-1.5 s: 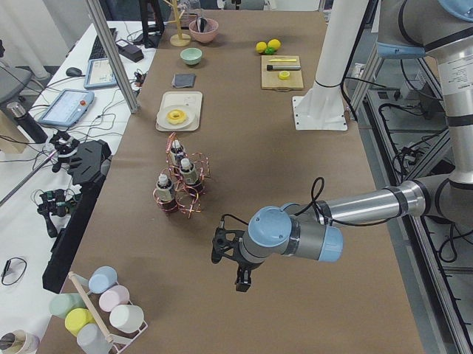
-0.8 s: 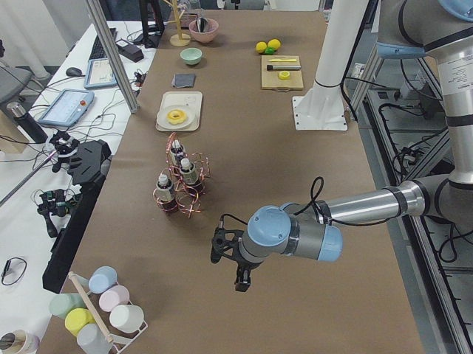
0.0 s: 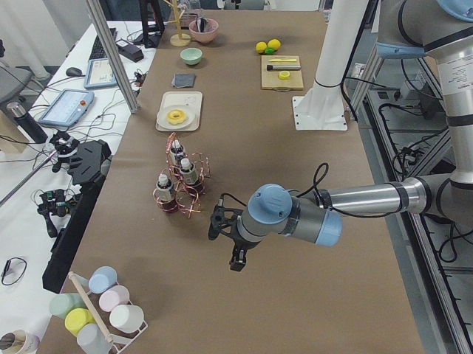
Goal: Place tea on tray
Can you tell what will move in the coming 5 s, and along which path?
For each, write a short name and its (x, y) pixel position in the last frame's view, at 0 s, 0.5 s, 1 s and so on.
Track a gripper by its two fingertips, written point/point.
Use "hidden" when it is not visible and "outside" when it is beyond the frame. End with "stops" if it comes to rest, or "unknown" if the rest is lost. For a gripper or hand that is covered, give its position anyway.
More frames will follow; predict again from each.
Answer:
tea bottle with white cap: (191, 176) (191, 176) (191, 176) (191, 176) (191, 176) (191, 176) (191, 176) (190, 174) (190, 170) (206, 147) (222, 124)
robot's left gripper: (233, 263)/(238, 235) (226, 223)/(231, 197) (214, 195)/(221, 173) (200, 179)/(209, 161) (186, 168)/(195, 153) (183, 168)/(190, 155) (184, 166)/(190, 158) (185, 167)/(189, 160) (183, 162)/(186, 155) (188, 141)/(192, 134) (211, 110)/(213, 104)

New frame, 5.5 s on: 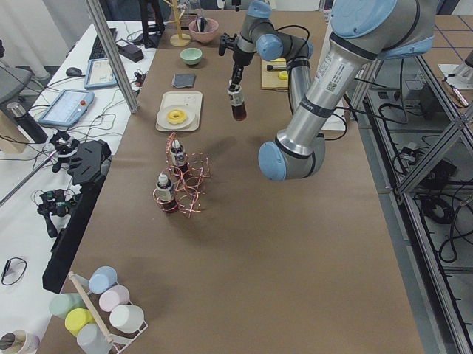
tea bottle with white cap: (237, 102) (241, 99) (244, 97) (248, 95) (248, 97) stops
robot's left gripper: (232, 88)/(233, 84) (241, 79)/(241, 75) (244, 81)/(244, 77) (244, 84)/(244, 80) (244, 87)/(244, 83) (241, 86)/(242, 76) (227, 94)/(230, 82) (214, 119)/(220, 105) (213, 154)/(222, 138) (215, 160)/(223, 142) (214, 159)/(222, 142)
robot's right gripper: (236, 13)/(232, 7) (236, 13)/(232, 8) (236, 14)/(232, 8) (236, 14)/(232, 8) (236, 14)/(232, 9) (233, 17)/(229, 12) (232, 30)/(231, 25) (243, 55)/(243, 49) (256, 72)/(256, 64) (257, 83)/(256, 74) (252, 86)/(251, 78)

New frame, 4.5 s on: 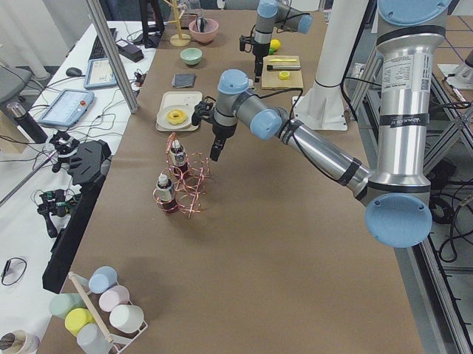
tea bottle with white cap: (250, 99) (250, 99) (250, 99) hidden hidden hidden (182, 83) stops
robot's left gripper: (215, 160)/(223, 142) (214, 159)/(222, 142) (214, 160)/(222, 142) (212, 160)/(221, 143) (212, 160)/(220, 142) (212, 160)/(221, 142) (213, 159)/(221, 141) (213, 159)/(221, 141) (213, 157)/(221, 139) (214, 157)/(221, 138) (206, 168)/(215, 149)
robot's right gripper: (256, 83)/(256, 74) (252, 86)/(251, 78) (250, 87)/(250, 82) (241, 81)/(241, 78) (208, 72)/(209, 68) (183, 72)/(184, 68) (176, 69)/(177, 66) (173, 72)/(174, 68) (172, 72)/(173, 67) (178, 58)/(180, 49) (198, 32)/(198, 25)

